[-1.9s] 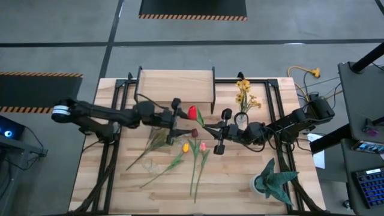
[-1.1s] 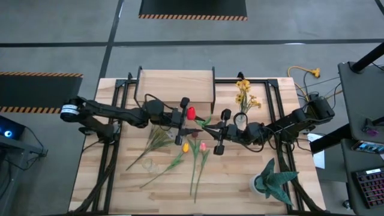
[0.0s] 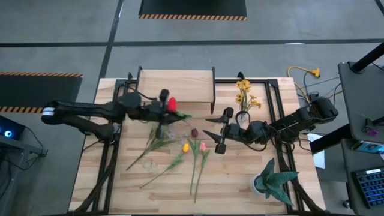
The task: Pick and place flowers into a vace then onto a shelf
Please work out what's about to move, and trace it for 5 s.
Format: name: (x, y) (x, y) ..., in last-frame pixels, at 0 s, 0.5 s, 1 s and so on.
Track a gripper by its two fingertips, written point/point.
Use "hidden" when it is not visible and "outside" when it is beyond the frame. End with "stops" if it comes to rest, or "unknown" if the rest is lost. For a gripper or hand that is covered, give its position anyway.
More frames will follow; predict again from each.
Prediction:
red tulip: (178, 117) (161, 126) (144, 134) (144, 140) (148, 145) (147, 150) (149, 152) stops
robot's left gripper: (184, 116)/(184, 116) (157, 123)/(157, 123) (145, 140)/(145, 140) (144, 141)/(144, 141) (150, 146)/(150, 146) (150, 153)/(150, 154) (147, 151)/(144, 159) (147, 131)/(144, 141) (175, 139)/(173, 150) (182, 141)/(181, 151) (191, 141)/(194, 149)
robot's right gripper: (203, 129)/(205, 120) (209, 128)/(211, 119) (209, 128)/(211, 119) (209, 128)/(211, 119) (209, 128)/(211, 119) (209, 126)/(212, 116) (209, 125)/(212, 116) (209, 125)/(212, 116) (210, 122)/(214, 113) (211, 126)/(214, 117) (212, 125)/(215, 116)

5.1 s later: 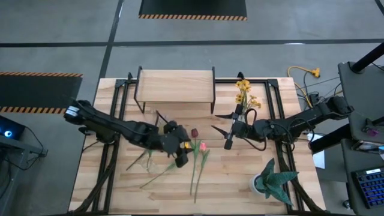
red tulip: (151, 151) (151, 150) (151, 146) (139, 153) stops
robot's left gripper: (191, 140)/(194, 148) (189, 141)/(192, 148) (187, 124)/(191, 131) (189, 123)/(192, 131) (160, 115)/(165, 122) (151, 125)/(156, 131) (151, 133)/(155, 139) (150, 137)/(156, 144) (151, 138)/(157, 146) (153, 139)/(157, 145) (156, 142)/(157, 143)

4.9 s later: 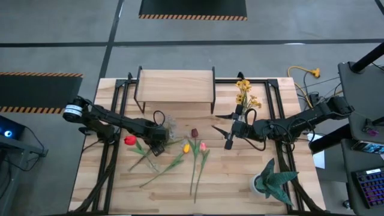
pale blue flower bunch: (160, 140) (166, 143) (179, 139) (187, 138) (184, 145) (175, 159) (172, 164) (159, 158) (152, 158) (149, 161) (153, 168)
robot's left gripper: (156, 142)/(157, 143) (159, 142)/(159, 142) (169, 137)/(169, 137) (185, 131)/(185, 131) (179, 143)/(179, 143) (172, 154)/(172, 154) (169, 154)/(169, 154) (162, 151)/(162, 151) (159, 148)/(158, 153) (162, 147)/(159, 154) (165, 148)/(162, 156)

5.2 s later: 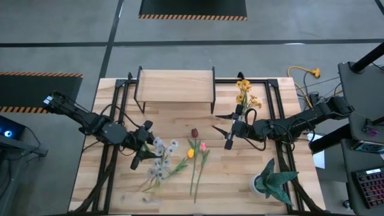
robot's left gripper: (164, 147)/(162, 155) (161, 144)/(159, 152) (156, 134)/(154, 143) (150, 126)/(149, 135) (148, 132)/(147, 140) stops
robot's right gripper: (212, 125)/(215, 116) (212, 125)/(215, 117) (212, 125)/(215, 117) (212, 125)/(215, 117) (212, 125)/(215, 117) (211, 139)/(211, 130) (204, 138)/(207, 131) (202, 148)/(210, 141) (202, 157)/(210, 153) (201, 160)/(208, 157) (206, 161)/(209, 159)

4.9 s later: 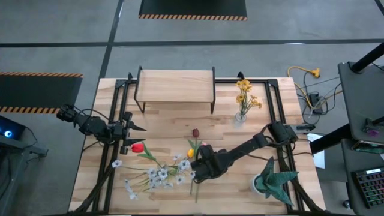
pink tulip: (202, 166) (212, 170) (210, 148) (215, 142) (217, 144) (232, 117) (237, 105) (238, 104) (239, 104) (243, 102) (247, 100)
clear glass vase: (240, 119) (240, 119) (240, 119) (240, 119) (240, 119) (240, 119) (240, 120) (239, 121) (240, 121) (244, 122) (248, 123)
yellow flower bunch: (245, 98) (245, 98) (245, 98) (245, 98) (245, 98) (245, 98) (246, 98) (247, 98) (250, 100) (254, 101) (259, 103)
robot's right gripper: (204, 161)/(209, 158) (212, 161)/(212, 161) (206, 137)/(207, 137) (210, 138)/(210, 138) (207, 135)/(207, 135) (229, 103)/(229, 102) (233, 91)/(234, 91) (232, 93)/(233, 93) (232, 96)/(232, 96) (234, 94)/(234, 93) (242, 87)/(242, 87)

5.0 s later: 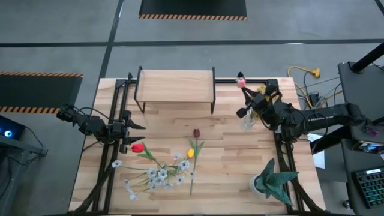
pink tulip: (247, 100) (249, 99) (251, 99) (251, 98) (250, 98) (248, 97) (236, 103) (229, 108) stops
clear glass vase: (248, 123) (250, 125) (251, 128) (252, 129) stops
robot's right gripper: (242, 87)/(242, 87) (249, 84)/(249, 84) (248, 87)/(248, 87) (248, 89)/(248, 89) (247, 89)/(248, 89) (245, 92)/(249, 89) (246, 91)/(251, 89) (242, 94)/(246, 90) (234, 97)/(238, 92) (220, 105)/(228, 96) (211, 124)/(219, 117)

